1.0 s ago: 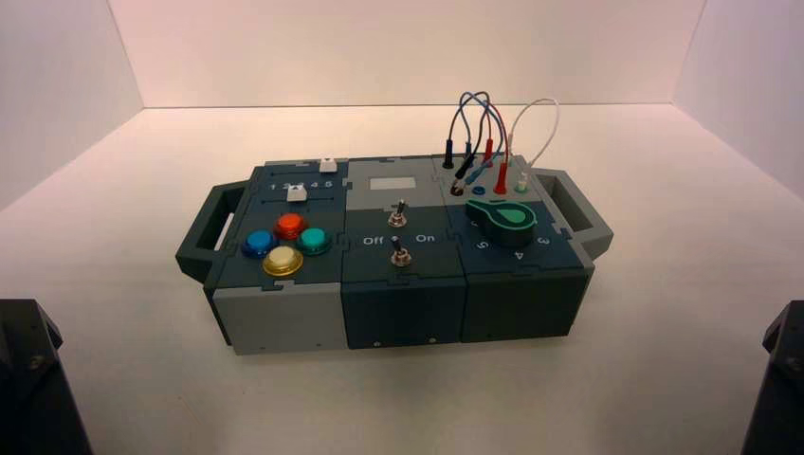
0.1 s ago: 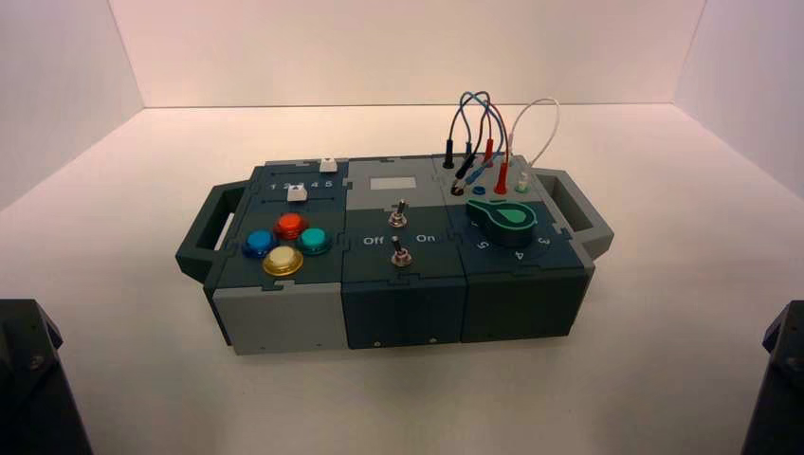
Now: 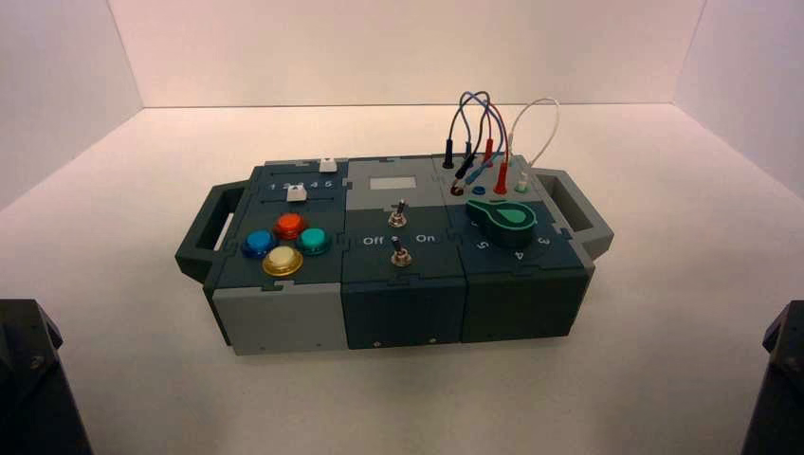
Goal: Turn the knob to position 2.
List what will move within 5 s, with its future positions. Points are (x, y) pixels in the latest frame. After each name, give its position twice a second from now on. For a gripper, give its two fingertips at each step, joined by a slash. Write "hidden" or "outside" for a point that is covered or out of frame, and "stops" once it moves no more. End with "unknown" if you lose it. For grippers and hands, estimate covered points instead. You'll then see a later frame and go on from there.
robot's left gripper: outside outside (257, 56)/(257, 56) (263, 69)/(263, 69) (264, 72)/(264, 72) (276, 89)/(277, 89) (288, 113)/(288, 113) (287, 115)/(288, 115) (287, 112)/(287, 113) (286, 106)/(286, 106) (286, 104)/(286, 105)
robot's right gripper: outside outside (535, 112)/(536, 112) (492, 165)/(493, 165) (461, 214)/(462, 214) (459, 224)/(459, 224) (473, 197)/(474, 197) (479, 187)/(479, 187) (482, 198)/(483, 198) (492, 196)/(493, 196) (505, 186)/(506, 186)

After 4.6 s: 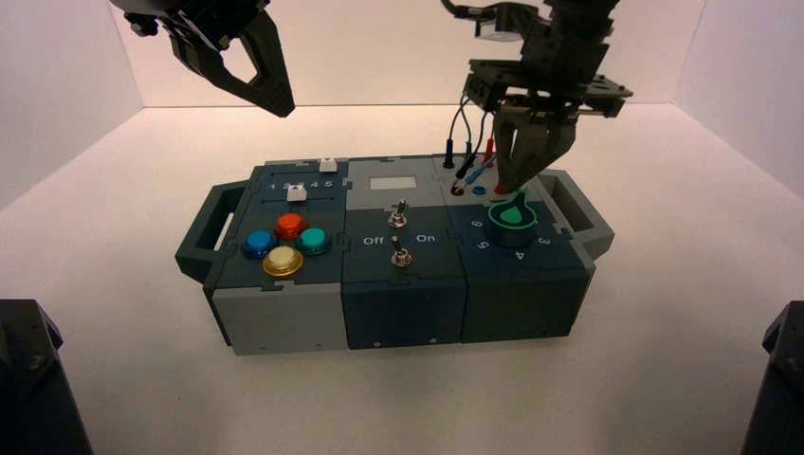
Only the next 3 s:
robot's left gripper: (286, 104)/(286, 105) (286, 104)/(286, 104) (285, 100)/(285, 100) (288, 103)/(288, 103) (304, 120)/(305, 120) stops
robot's right gripper: (498, 190)/(499, 190) (506, 187)/(507, 187) (513, 195)/(514, 195) (519, 202)/(520, 202) (520, 202)/(520, 202) (541, 156)/(542, 155) (565, 172)/(566, 172)

